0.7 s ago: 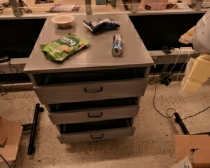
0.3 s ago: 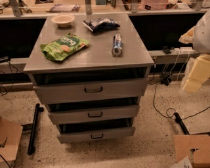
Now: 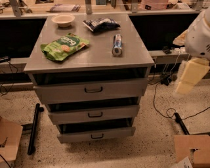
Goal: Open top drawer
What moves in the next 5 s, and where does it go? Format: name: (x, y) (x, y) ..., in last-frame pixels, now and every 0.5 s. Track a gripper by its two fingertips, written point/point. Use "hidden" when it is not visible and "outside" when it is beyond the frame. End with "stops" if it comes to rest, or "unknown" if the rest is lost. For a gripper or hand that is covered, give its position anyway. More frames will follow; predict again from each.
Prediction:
gray top drawer with black handle: (90, 73) (90, 73) (90, 73) (90, 73) (90, 73) (90, 73) (90, 73) (90, 73) (90, 73) (90, 75) (91, 83)
robot gripper with yellow fingers: (177, 96)/(173, 43) (165, 100)/(163, 51) (157, 103)/(157, 57) (150, 106)/(151, 62) (139, 108)/(142, 68) (129, 107)/(132, 71) (120, 104)/(123, 71) (116, 103)/(121, 74) (115, 101)/(119, 77) (115, 100)/(119, 80) (115, 100)/(115, 91)

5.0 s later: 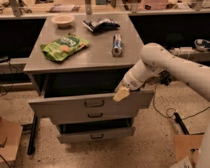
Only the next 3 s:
gray top drawer with black handle: (91, 83) (91, 89) (91, 91) (91, 91) (92, 93) (92, 96) (93, 102)
robot gripper with yellow fingers: (115, 100)/(115, 91) (116, 109)/(115, 99) (117, 112)/(115, 102) (119, 115)/(116, 102) (124, 126)/(121, 102) (127, 133)/(125, 106) (128, 133)/(126, 116)

